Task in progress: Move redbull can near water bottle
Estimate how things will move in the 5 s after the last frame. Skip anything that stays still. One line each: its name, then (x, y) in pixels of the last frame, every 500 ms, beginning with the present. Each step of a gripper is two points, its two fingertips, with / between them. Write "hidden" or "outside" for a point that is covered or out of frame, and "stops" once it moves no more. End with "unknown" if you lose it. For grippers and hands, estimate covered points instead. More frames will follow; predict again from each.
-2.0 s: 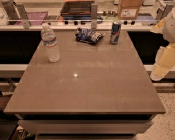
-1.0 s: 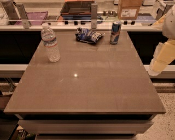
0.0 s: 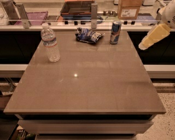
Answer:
robot gripper: (141, 48)/(159, 12) (132, 46)/(155, 17) (127, 45)/(150, 22) (126, 42)/(148, 21) (121, 35)/(142, 18) (118, 30)/(137, 17) (115, 29)/(131, 20) (111, 32)/(126, 23) (108, 32)/(122, 22) (107, 31)/(121, 21) (107, 30)/(120, 21)

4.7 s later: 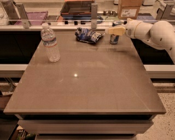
Red Bull can: (115, 33) (115, 33) (115, 33) (115, 33) (114, 33) (113, 32) (111, 31) (106, 27) (98, 27) (91, 29) (86, 31)
robot gripper: (106, 31)/(121, 21) (107, 30)/(119, 21) (108, 28)/(117, 22) (108, 27)/(116, 22) (109, 27)/(115, 23) (107, 26)/(113, 21) (105, 25)/(112, 20) (99, 21)/(106, 16) (91, 22)/(98, 15) (83, 24)/(90, 16) (77, 28)/(84, 20)

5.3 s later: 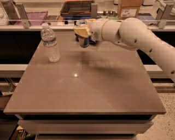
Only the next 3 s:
Red Bull can: (83, 34) (80, 37) (78, 42) (75, 46) (72, 48) (70, 48) (70, 48)
robot gripper: (74, 30)/(81, 22) (71, 33)/(79, 25) (69, 37)/(76, 30) (66, 40)/(73, 34) (63, 42)/(70, 36) (60, 42)/(68, 36) (61, 42)/(68, 36)

